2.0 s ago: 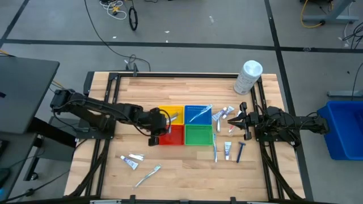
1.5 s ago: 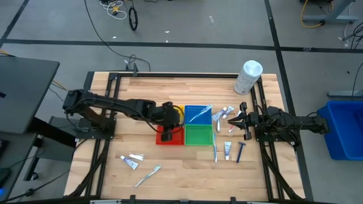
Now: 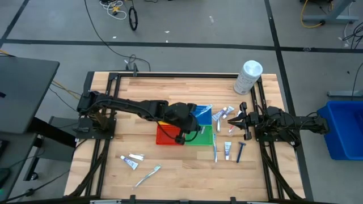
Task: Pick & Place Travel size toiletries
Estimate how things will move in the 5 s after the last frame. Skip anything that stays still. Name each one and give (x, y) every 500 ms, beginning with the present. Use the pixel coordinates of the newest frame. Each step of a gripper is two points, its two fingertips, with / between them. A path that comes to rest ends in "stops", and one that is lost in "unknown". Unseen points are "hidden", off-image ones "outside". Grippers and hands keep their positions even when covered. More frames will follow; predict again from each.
black razor: (195, 127) (197, 131) (197, 132) (197, 131) (197, 133) (198, 135) stops
robot's left gripper: (200, 128)/(199, 129) (202, 132)/(201, 134) (202, 132)/(201, 134) (202, 131)/(201, 133) (203, 128)/(201, 133) (203, 127)/(201, 132) (200, 127)/(199, 130) (198, 129)/(198, 129) (193, 129)/(193, 129) (193, 129)/(193, 129) (182, 138)/(182, 138)

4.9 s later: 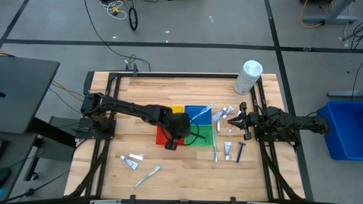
robot's left gripper: (184, 137)/(184, 137) (171, 140)/(171, 140) (156, 145)/(156, 145) (150, 150)/(150, 150) (145, 151)/(145, 151) (138, 153)/(138, 154) (135, 153)/(134, 155) (135, 151)/(133, 158) stops

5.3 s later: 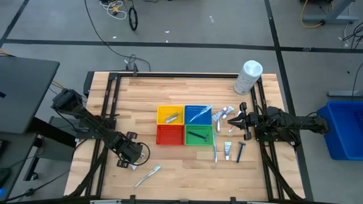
silver nail clipper: (138, 155) (138, 154) (140, 156) (142, 158) (147, 153) (153, 145) (158, 130) (161, 119) (165, 114) (169, 110) (171, 110)
robot's left gripper: (133, 153)/(131, 157) (133, 154)/(132, 157) (134, 156)/(133, 159) (136, 157)/(135, 160) (142, 151)/(141, 154) (148, 145)/(147, 147) (153, 129)/(153, 132) (156, 119)/(156, 121) (162, 113)/(162, 116) (165, 110)/(165, 113) (168, 112)/(168, 114)

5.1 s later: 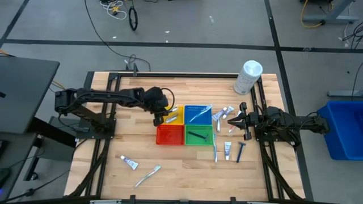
silver nail clipper: (171, 111) (172, 111) (173, 113) (173, 114) (174, 117) stops
robot's left gripper: (168, 112)/(168, 115) (169, 113)/(169, 115) (170, 116)/(170, 118) (170, 115)/(170, 117) (169, 114)/(170, 118) (169, 113)/(170, 118) (170, 116)/(170, 118) (170, 116)/(170, 117) (170, 117)/(170, 117) (169, 120)/(169, 120) (165, 129)/(165, 129)

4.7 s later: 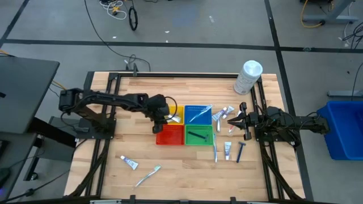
robot's left gripper: (167, 124)/(167, 124) (164, 131)/(164, 131) (156, 142)/(156, 142) (151, 151)/(151, 151) (141, 160)/(141, 160) (135, 160)/(133, 163) (130, 155)/(126, 163) stops

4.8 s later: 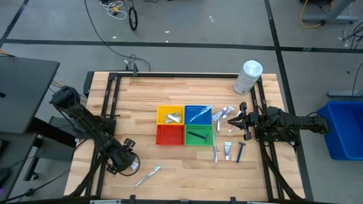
small toothpaste tube: (130, 163) (130, 163) (130, 162) (130, 162) (132, 164) (138, 165) (149, 157) (161, 145) (168, 133) (173, 123) (172, 125)
robot's left gripper: (130, 158)/(125, 164) (129, 158)/(124, 164) (128, 160)/(125, 164) (128, 160)/(125, 164) (129, 162)/(127, 165) (136, 163)/(134, 167) (146, 155)/(144, 158) (161, 142)/(160, 146) (170, 129)/(169, 133) (172, 122)/(172, 126) (171, 127)/(171, 130)

